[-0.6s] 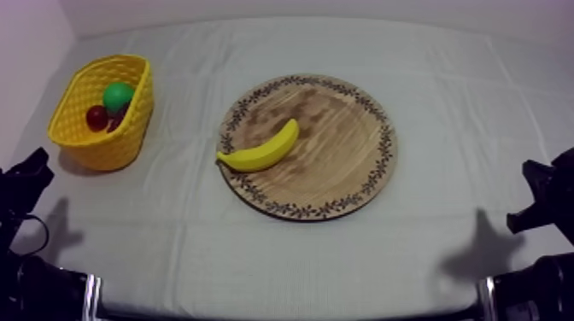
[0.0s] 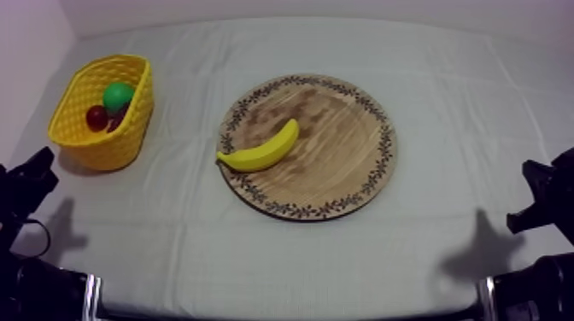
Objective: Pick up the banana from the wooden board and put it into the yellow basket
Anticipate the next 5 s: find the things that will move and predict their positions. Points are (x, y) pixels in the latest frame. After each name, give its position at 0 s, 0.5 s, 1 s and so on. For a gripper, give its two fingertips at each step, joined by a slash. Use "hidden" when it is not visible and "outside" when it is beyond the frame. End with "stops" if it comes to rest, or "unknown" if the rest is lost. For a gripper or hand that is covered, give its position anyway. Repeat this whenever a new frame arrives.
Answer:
robot's left gripper: (53, 156)/(53, 156) (82, 166)/(82, 166) (78, 113)/(78, 113) (168, 61)/(168, 61) (244, 86)/(254, 93) (221, 66)/(273, 104) (230, 110)/(273, 157) (236, 133)/(270, 177) (247, 133)/(276, 174) (255, 145)/(271, 166) (262, 140)/(274, 154)

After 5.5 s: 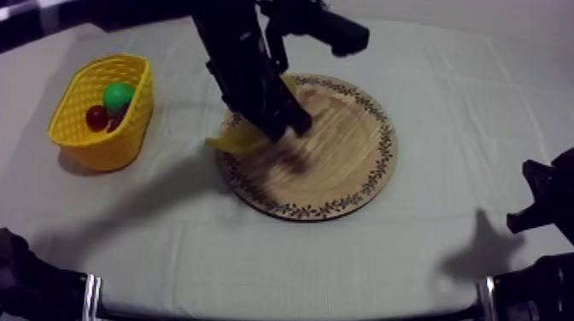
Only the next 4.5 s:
yellow banana: (256, 126) (231, 107) (157, 80) (91, 74) (81, 86) (93, 101) (97, 104) (101, 106) stops
robot's left gripper: (254, 118)/(272, 132) (233, 95)/(254, 105) (162, 73)/(181, 76) (84, 64)/(102, 62) (86, 76)/(103, 74) (98, 103)/(120, 102) (83, 98)/(124, 96) (76, 90)/(104, 88) (61, 107)/(69, 106) (53, 147)/(53, 147)

